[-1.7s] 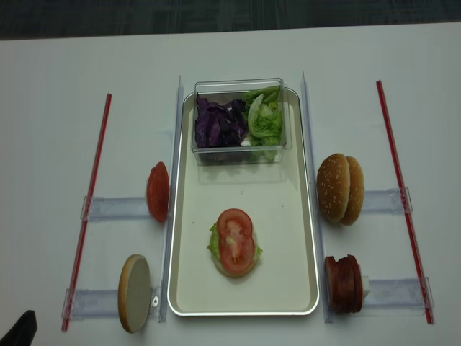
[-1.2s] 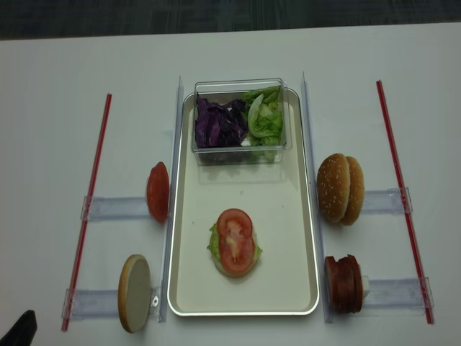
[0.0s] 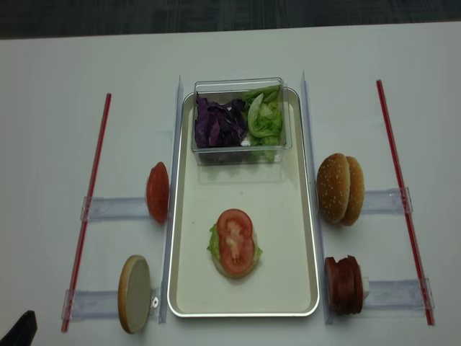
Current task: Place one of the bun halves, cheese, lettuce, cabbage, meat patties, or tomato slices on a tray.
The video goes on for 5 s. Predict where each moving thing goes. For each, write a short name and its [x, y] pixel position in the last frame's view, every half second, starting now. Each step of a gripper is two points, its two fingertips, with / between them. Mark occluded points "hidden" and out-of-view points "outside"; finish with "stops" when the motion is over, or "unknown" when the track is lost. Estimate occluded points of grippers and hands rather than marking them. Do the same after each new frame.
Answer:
right gripper: outside outside [391, 236]/[394, 243] [360, 265]/[370, 270] [346, 283]/[373, 285] [340, 283]/[375, 282] [335, 283]/[376, 282] [320, 281]/[357, 274] [320, 278]/[348, 272] [321, 276]/[345, 272] [324, 274]/[341, 271]

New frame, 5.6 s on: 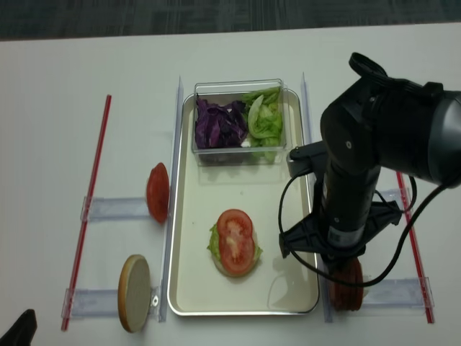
round ham slice: [333, 282] [331, 278] [323, 264] [296, 247] [272, 234] [247, 234] [230, 234] [230, 230] stops
right gripper: [330, 272]/[336, 270] [328, 271]/[334, 270] [323, 259]/[330, 257] [296, 242]/[302, 242] [274, 228]/[278, 230] [250, 227]/[254, 231] [235, 227]/[238, 231] [236, 222]/[239, 227] stops

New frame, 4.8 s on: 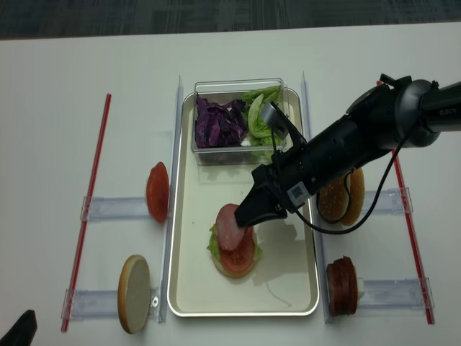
round ham slice: [230, 227] [231, 229] [231, 235] [233, 235] stops
right gripper: [236, 220]/[240, 224] [237, 222]/[241, 226] [237, 226]/[241, 231] [235, 226]/[245, 233] [237, 220]/[258, 227] [248, 197]/[273, 201] [256, 164]/[285, 169] [289, 143]/[319, 143] [322, 122]/[353, 117] [357, 115]/[388, 107] [401, 162]/[428, 156]

